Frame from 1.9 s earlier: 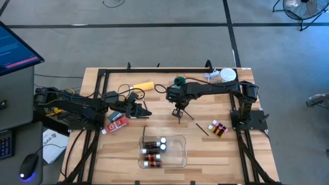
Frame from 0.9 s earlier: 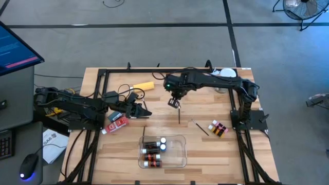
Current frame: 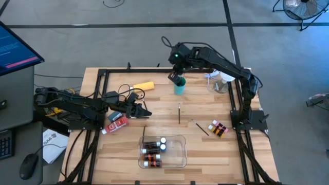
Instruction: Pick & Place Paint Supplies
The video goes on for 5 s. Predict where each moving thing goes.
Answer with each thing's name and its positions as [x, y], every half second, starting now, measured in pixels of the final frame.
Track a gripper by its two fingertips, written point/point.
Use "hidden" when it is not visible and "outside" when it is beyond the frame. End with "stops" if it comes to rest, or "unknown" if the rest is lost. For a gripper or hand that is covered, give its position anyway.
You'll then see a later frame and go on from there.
robot's right gripper: [174, 69]/[174, 69] [177, 66]/[177, 66] [177, 65]/[177, 65] [178, 64]/[178, 64] [179, 64]/[179, 64] [179, 72]/[179, 72] [178, 76]/[178, 76] [179, 74]/[179, 74] [179, 73]/[179, 73] [180, 78]/[180, 78] [180, 80]/[181, 78]

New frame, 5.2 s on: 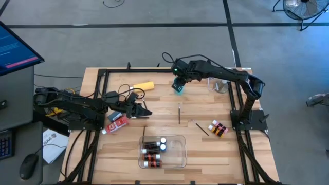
robot's left gripper: [151, 114]/[151, 114] [151, 114]/[151, 114] [152, 110]/[152, 110] [151, 96]/[151, 96] [142, 80]/[142, 80] [135, 101]/[135, 101] [132, 111]/[132, 111] [134, 110]/[134, 110] [139, 111]/[139, 112] [139, 112]/[139, 112] [141, 114]/[141, 114]
robot's right gripper: [179, 79]/[181, 77] [172, 72]/[176, 65] [174, 76]/[178, 67] [177, 90]/[181, 81] [174, 94]/[177, 85] [163, 93]/[169, 88] [167, 99]/[172, 92] [167, 99]/[172, 92] [181, 109]/[185, 102] [186, 115]/[189, 109] [202, 119]/[205, 115]

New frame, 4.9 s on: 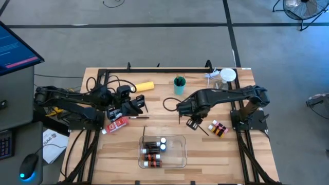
small yellow paint bottle with black label: [216, 131] [216, 131] [216, 131] [216, 131] [216, 131] hidden hidden hidden hidden [210, 128] [195, 120]
robot's left gripper: [141, 113]/[140, 113] [141, 113]/[141, 113] [143, 114]/[143, 114] [145, 115]/[144, 115] [144, 117]/[144, 117] [144, 117]/[144, 117] [144, 117]/[144, 117] [145, 115]/[145, 115] [145, 115]/[145, 115] [146, 115]/[146, 115] [155, 90]/[155, 90]
robot's right gripper: [198, 118]/[201, 114] [202, 123]/[205, 118] [207, 129]/[211, 126] [211, 130]/[215, 126] [218, 136]/[222, 132] [218, 138]/[222, 134] [218, 137]/[222, 132] [215, 134]/[218, 130] [211, 138]/[214, 134] [207, 137]/[210, 134] [192, 125]/[194, 123]

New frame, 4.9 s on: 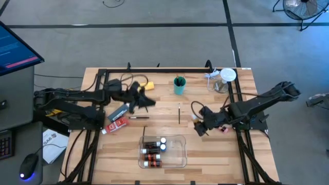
small yellow paint bottle with black label: [198, 122] [185, 111] [177, 106] [172, 112] [168, 115] [167, 113] stops
robot's left gripper: [155, 102]/[155, 102] [152, 70]/[152, 70] [159, 96]/[158, 98] [159, 102]/[156, 105] [161, 108]/[158, 112] [164, 106]/[162, 111] [170, 112]/[167, 115] [166, 101]/[164, 105] [167, 106]/[164, 109] stops
robot's right gripper: [195, 129]/[197, 127] [178, 112]/[180, 110] [174, 110]/[176, 107] [167, 117]/[169, 113] [164, 122]/[165, 118] [163, 119]/[165, 115] stops

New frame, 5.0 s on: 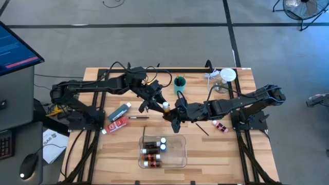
small yellow paint bottle with black label: [167, 111] [167, 111] [167, 111] [167, 110] [167, 110] [163, 109] [152, 121] [158, 142] [157, 153] [164, 156] [163, 157]
robot's left gripper: [168, 107]/[165, 111] [168, 108]/[166, 110] [168, 107]/[166, 110] [168, 107]/[167, 110] [168, 108]/[168, 108] [164, 105]/[164, 106] [153, 116]/[153, 118] [158, 138]/[158, 139] [153, 150]/[153, 151] [165, 153]/[166, 154] [161, 156]/[161, 157]
robot's right gripper: [163, 116]/[165, 113] [163, 116]/[165, 113] [163, 117]/[165, 113] [163, 115]/[165, 112] [163, 115]/[165, 112] [163, 115]/[166, 110] [170, 114]/[173, 107] [181, 128]/[182, 118] [179, 131]/[181, 121] [180, 138]/[182, 128] [181, 140]/[183, 129]

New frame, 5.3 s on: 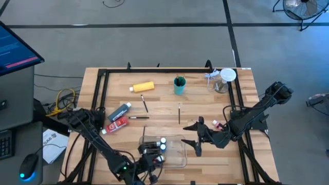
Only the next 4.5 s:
robot's left gripper: [163, 157]/[163, 158] [165, 154]/[165, 155] [165, 155]/[165, 156] [164, 154]/[165, 155] [163, 152]/[164, 153] [163, 152]/[163, 154] [162, 152]/[164, 155] [162, 149]/[163, 153] [154, 131]/[154, 135] [145, 110]/[146, 114]
robot's right gripper: [181, 140]/[183, 129] [181, 140]/[183, 129] [182, 141]/[183, 130] [182, 142]/[184, 131] [182, 142]/[184, 131] [182, 142]/[184, 131] [182, 142]/[184, 131] [182, 142]/[184, 131] [179, 135]/[182, 130] [175, 120]/[176, 118]

